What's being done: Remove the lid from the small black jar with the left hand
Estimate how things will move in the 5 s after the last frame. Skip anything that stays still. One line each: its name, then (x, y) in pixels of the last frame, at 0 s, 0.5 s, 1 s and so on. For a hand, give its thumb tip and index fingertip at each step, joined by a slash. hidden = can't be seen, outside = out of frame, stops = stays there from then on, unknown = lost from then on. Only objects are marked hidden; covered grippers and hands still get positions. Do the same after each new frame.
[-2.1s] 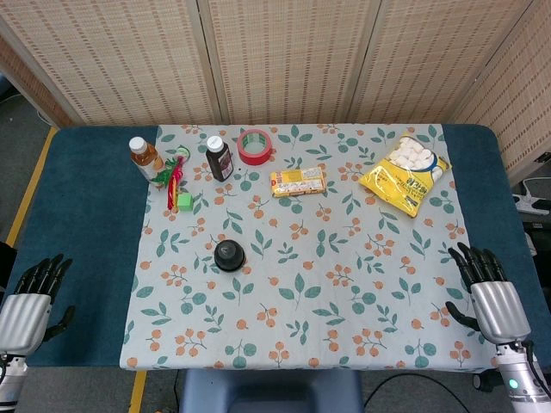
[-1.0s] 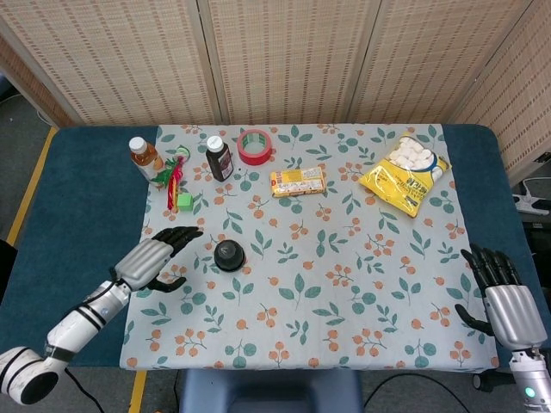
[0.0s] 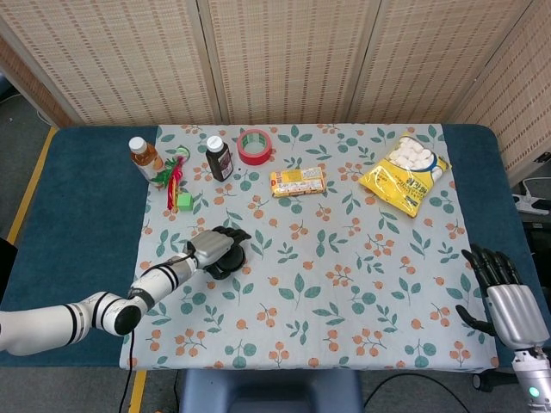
black jar lid: (229, 255) (229, 255) (229, 255) (227, 256) (224, 259) (223, 260) (217, 254) (199, 224) (199, 248) (199, 238) (208, 243)
black jar base with dice: (230, 257) (230, 257) (230, 257) (228, 259) (226, 262) (225, 261) (220, 256) (201, 225) (201, 250) (201, 240) (212, 245)
left robot hand: (227, 274)/(251, 237) (226, 274)/(250, 237) (225, 274)/(247, 239) (220, 275)/(242, 243) (216, 276)/(237, 247) (213, 277)/(237, 247) (208, 273)/(232, 240) (191, 246)/(212, 210) (192, 268)/(212, 235) (190, 260)/(213, 224) (202, 263)/(222, 227)
right robot hand: (457, 306)/(462, 250) (455, 307)/(459, 251) (456, 306)/(461, 251) (457, 307)/(462, 251) (457, 307)/(463, 251) (456, 308)/(461, 252) (454, 308)/(456, 253) (451, 308)/(453, 253) (449, 309)/(452, 253) (450, 310)/(452, 254) (453, 308)/(456, 253)

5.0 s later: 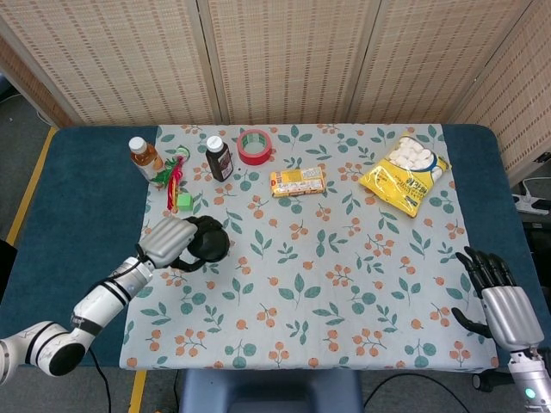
black jar lid: (208, 243) (186, 233) (186, 239) (191, 252) (184, 264) stops
black jar base with dice: (212, 245) (189, 235) (188, 241) (195, 255) (187, 267) stops
left robot hand: (202, 263)/(222, 227) (182, 252)/(197, 218) (179, 259)/(200, 225) (186, 270)/(204, 237) (177, 282)/(195, 251) (175, 285)/(197, 250) (176, 286)/(200, 246) (176, 286)/(198, 244) (178, 287)/(198, 246) (171, 283)/(192, 245) (170, 282)/(187, 250)

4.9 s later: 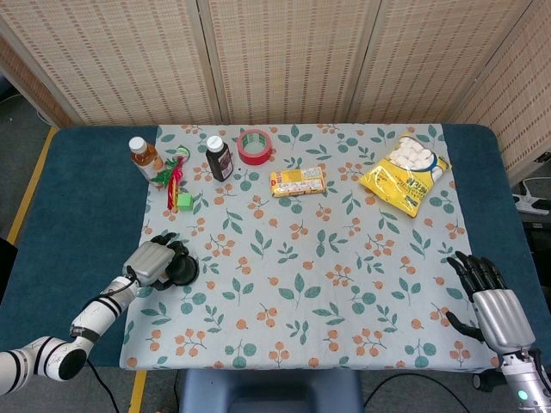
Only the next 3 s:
black jar lid: (182, 268) (177, 264) (166, 256) (146, 260) (143, 262) stops
left robot hand: (170, 282)/(187, 250) (166, 279)/(183, 247) (156, 272)/(170, 238) (136, 276)/(149, 242) (132, 276)/(147, 233) (106, 303)/(110, 255) (86, 324)/(83, 273)

